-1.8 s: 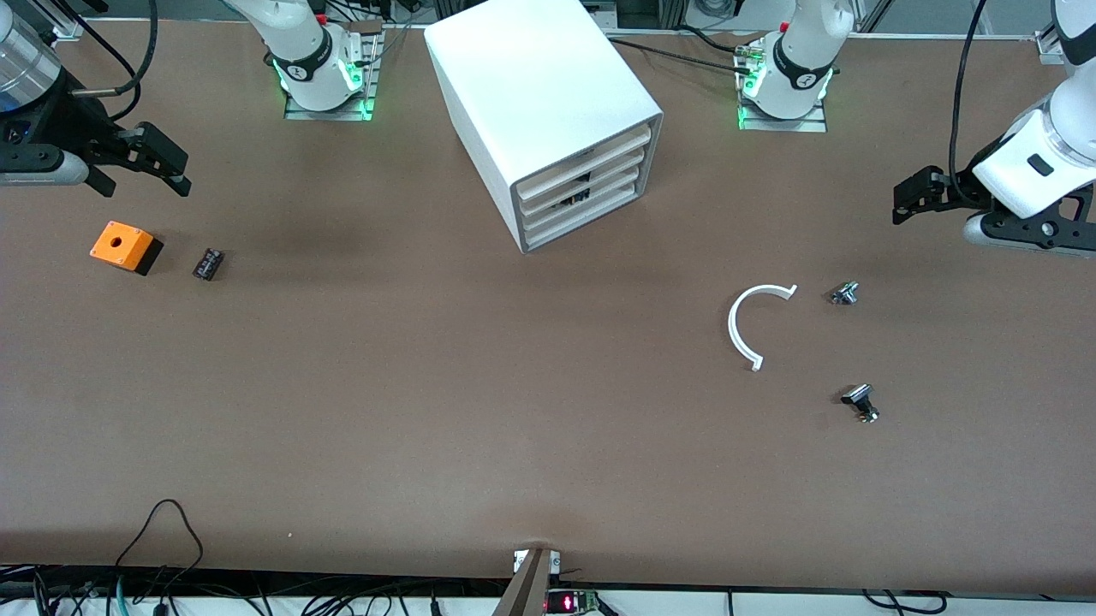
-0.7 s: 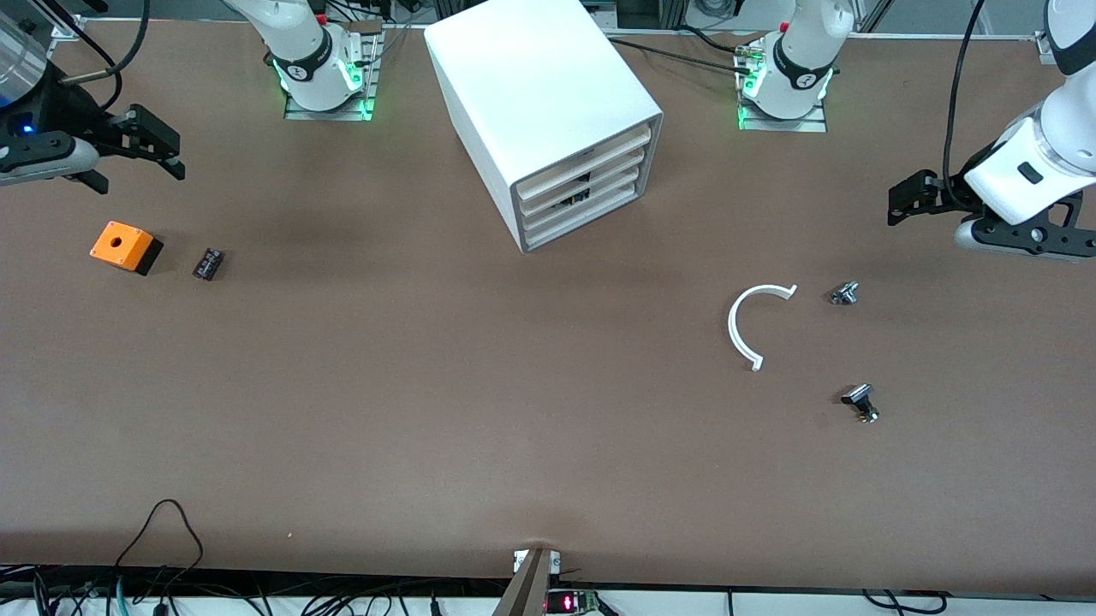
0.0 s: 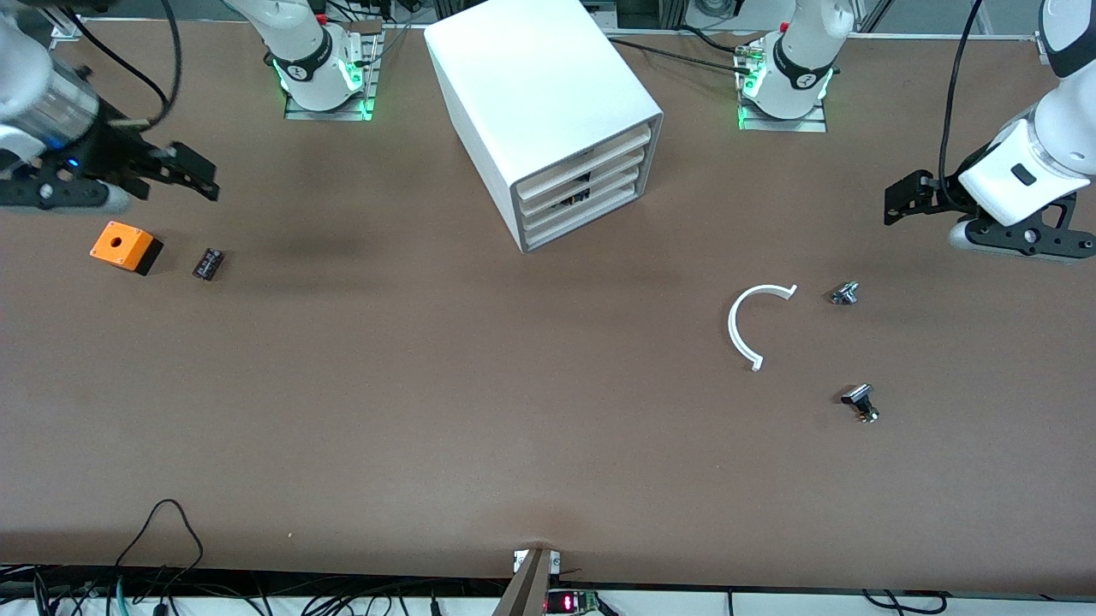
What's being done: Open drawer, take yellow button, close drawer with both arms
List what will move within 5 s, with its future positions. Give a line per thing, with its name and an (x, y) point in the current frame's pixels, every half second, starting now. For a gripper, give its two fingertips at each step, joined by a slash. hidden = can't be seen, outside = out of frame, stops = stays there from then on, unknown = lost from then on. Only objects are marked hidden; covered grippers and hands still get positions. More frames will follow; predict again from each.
white drawer: (551, 98) (551, 98) (551, 98) (551, 98) (551, 98) (551, 98) (551, 99) (570, 135) (591, 171) (608, 200) (608, 200)
yellow button with black body: hidden hidden hidden hidden hidden hidden hidden (592, 185) (607, 206) (627, 236) (627, 236)
robot's left gripper: (888, 218)/(955, 227) (831, 204)/(888, 218) (716, 187)/(744, 212) (655, 165)/(664, 194) (636, 146)/(637, 168) (617, 138)/(617, 155) (615, 145)/(614, 149) (630, 170)/(630, 174) (657, 211)/(657, 216) (671, 233)/(671, 237) (689, 236)/(692, 255)
robot's right gripper: (151, 195)/(215, 197) (234, 244)/(290, 257) (264, 255)/(318, 270) (296, 269)/(346, 290) (328, 267)/(371, 295) (371, 265)/(414, 295) (384, 255)/(430, 284) (425, 246)/(466, 283) (509, 223)/(549, 260) (579, 217)/(616, 253) (608, 224)/(641, 260)

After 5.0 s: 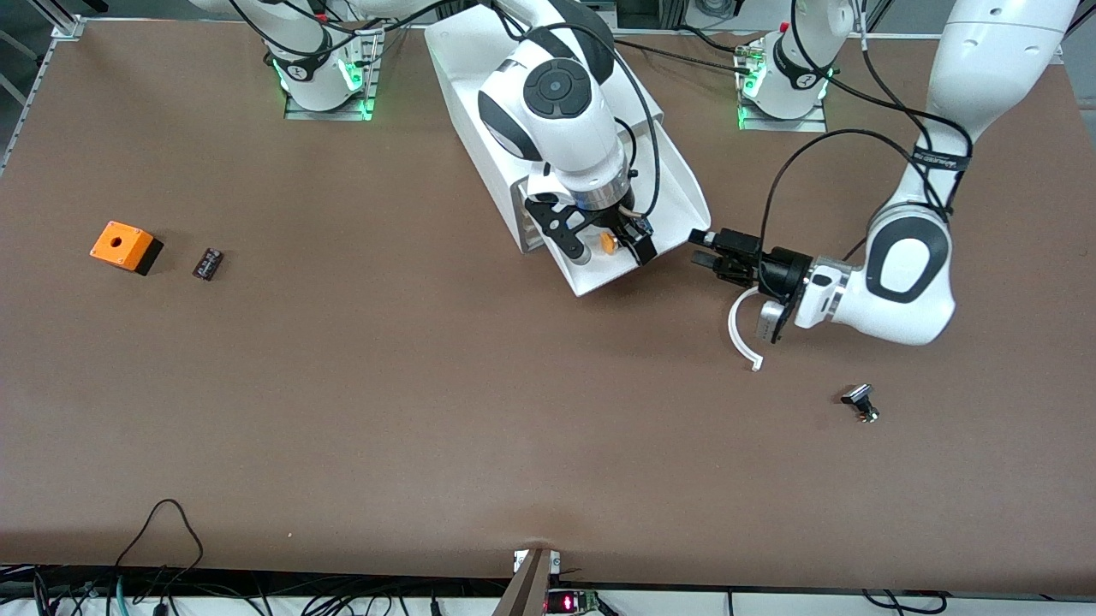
white drawer: (608, 200) (608, 200) (608, 200) (608, 200) (608, 200) (608, 200) (608, 200) (606, 197) (597, 181) (580, 149) (563, 118)
yellow button with black body: (627, 236) (628, 238) (592, 243) (552, 248) (430, 291) (331, 329) (297, 344) (304, 337) stops
robot's left gripper: (689, 236)/(692, 255) (732, 238)/(751, 258) (744, 235)/(785, 246) (756, 231)/(818, 237) (790, 253)/(857, 253) (761, 278)/(822, 278) (689, 293)/(740, 278) (638, 288)/(683, 269) (616, 257)/(662, 239) (588, 219)/(634, 205) (573, 201)/(619, 187)
robot's right gripper: (608, 224)/(641, 260) (625, 227)/(648, 251) (626, 223)/(642, 239) (555, 232)/(577, 246) (408, 278)/(435, 285) (314, 315)/(340, 317) (280, 339)/(304, 338) (290, 329)/(311, 330) (291, 328)/(316, 329) (266, 341)/(314, 343) (247, 331)/(297, 333)

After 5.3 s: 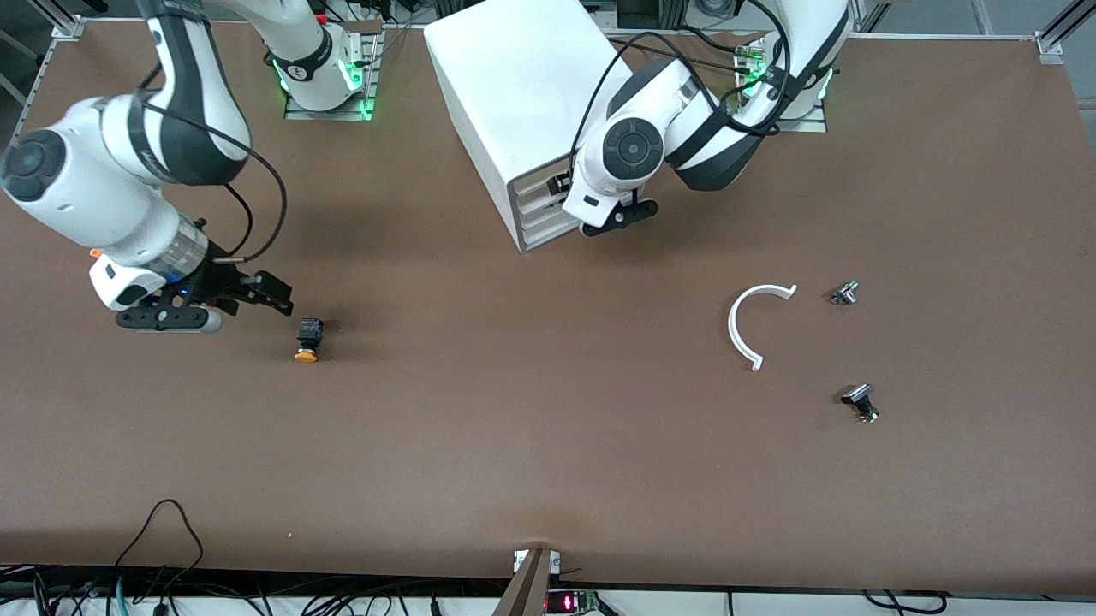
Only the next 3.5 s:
robot's left gripper: (564, 184)/(609, 168) (569, 189)/(614, 173) (617, 242)/(667, 227) (704, 275)/(762, 268) (826, 279)/(893, 284) (915, 240)/(985, 244) (910, 227)/(979, 230) (910, 222)/(979, 225)
robot's right gripper: (236, 310)/(287, 311) (172, 259)/(231, 258) (132, 209)/(196, 208) (123, 184)/(188, 189) (119, 172)/(186, 177) (115, 173)/(184, 174) stops

